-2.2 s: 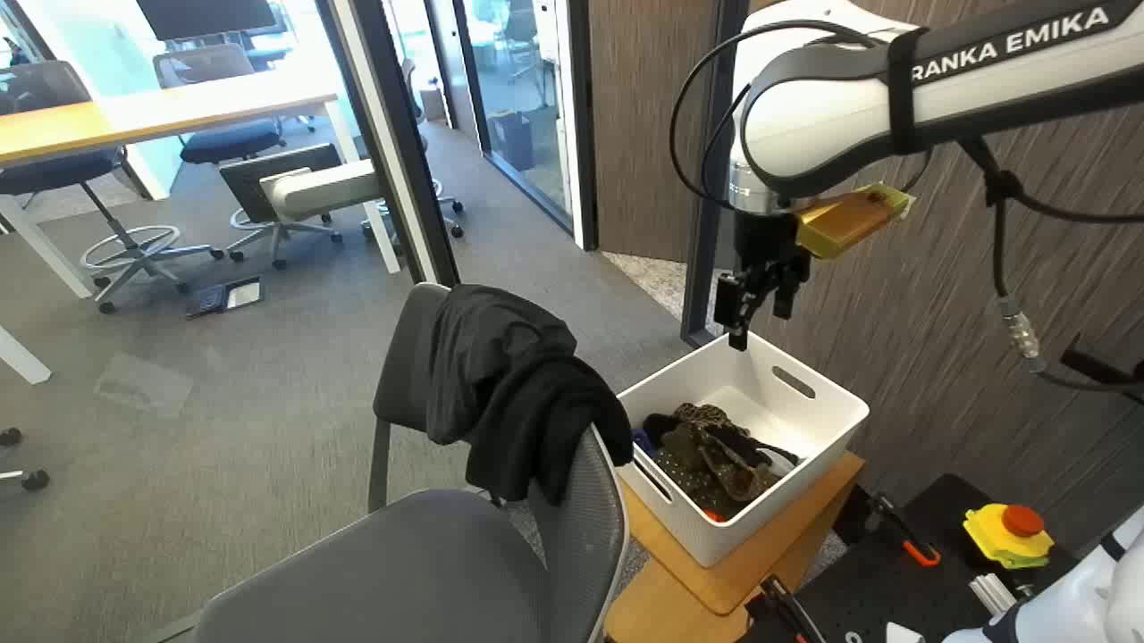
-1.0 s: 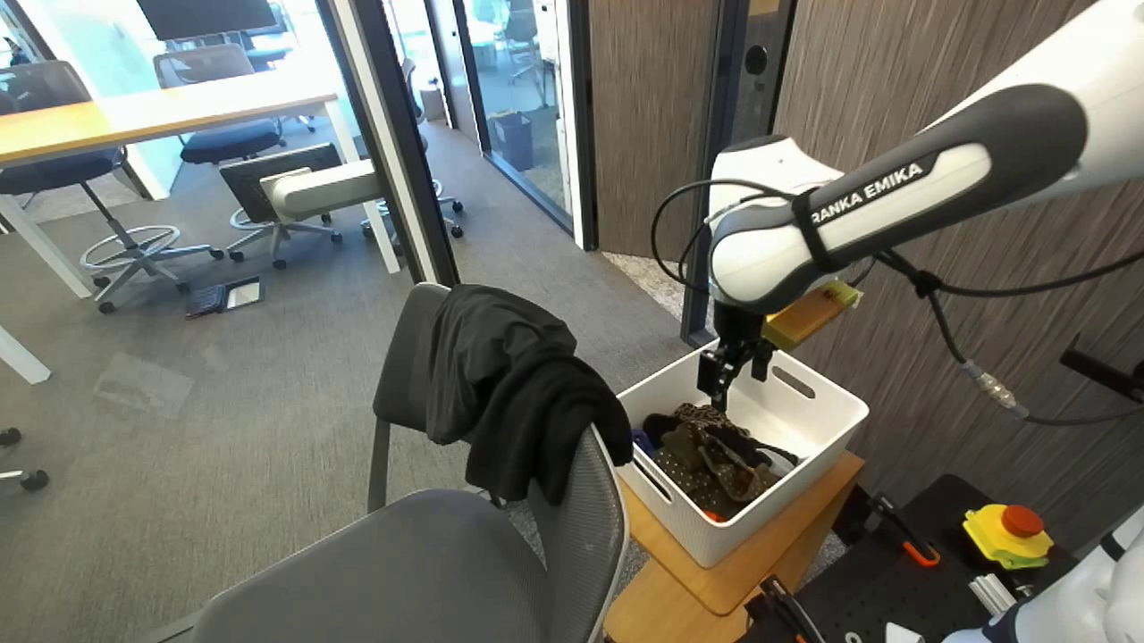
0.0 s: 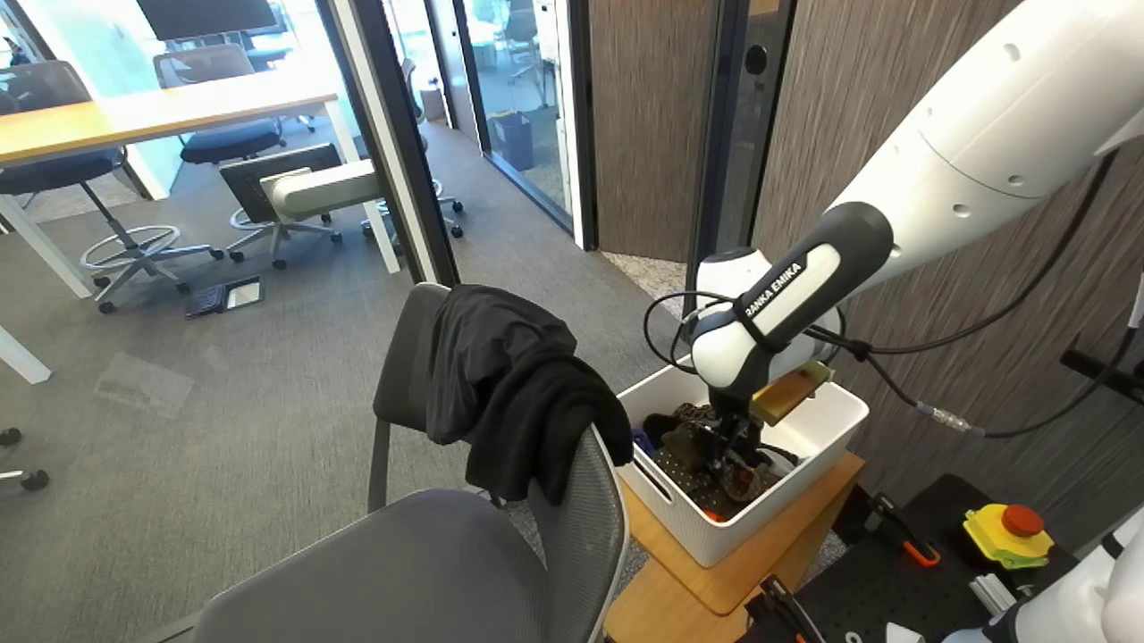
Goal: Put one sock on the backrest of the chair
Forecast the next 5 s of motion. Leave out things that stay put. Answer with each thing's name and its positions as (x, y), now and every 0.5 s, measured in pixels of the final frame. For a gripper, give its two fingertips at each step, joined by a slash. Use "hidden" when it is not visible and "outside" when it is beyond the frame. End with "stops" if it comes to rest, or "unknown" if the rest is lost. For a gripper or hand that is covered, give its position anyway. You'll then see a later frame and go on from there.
olive polka-dot sock: (717, 457) (717, 457) (717, 457) (717, 458) (718, 455) (717, 441) (716, 427) (716, 387) (718, 317) (644, 301) (589, 335)
gripper: (753, 447)/(721, 474) (746, 454)/(716, 480) (752, 462)/(722, 488) (759, 464)/(729, 489) (755, 471)/(742, 481) (753, 473)/(750, 476) (753, 454)/(749, 456) (757, 373)/(753, 376) (761, 307)/(758, 310) (673, 287)/(670, 289) (600, 340)/(597, 342)

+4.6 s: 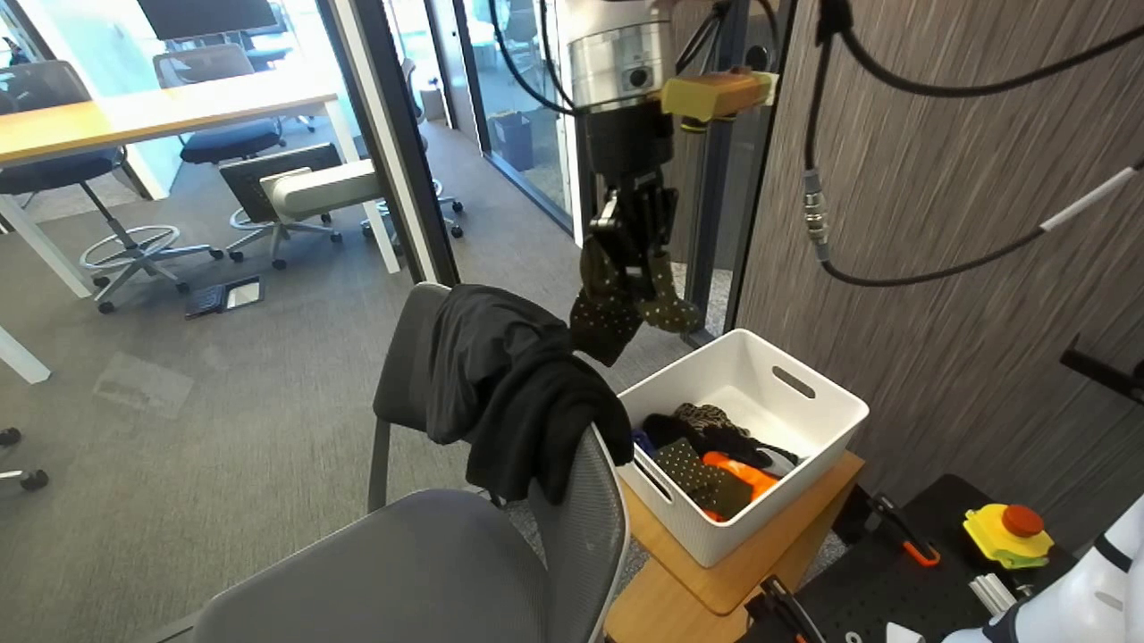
olive polka-dot sock: (627, 300) (582, 342) (563, 352) (551, 348) (539, 345) (531, 348) (530, 364) (529, 376) stops
black garment: (547, 423) (548, 424) (558, 441) (560, 444) (563, 447) stops
gripper: (652, 293)/(649, 296) (593, 351)/(590, 354) (568, 367)/(565, 371) (540, 362)/(536, 366) (536, 352)/(529, 359) (553, 314)/(514, 347) (557, 296)/(505, 339) (574, 267)/(526, 308) (662, 141)/(615, 180) (726, 141)/(677, 176) (752, 198)/(696, 226)

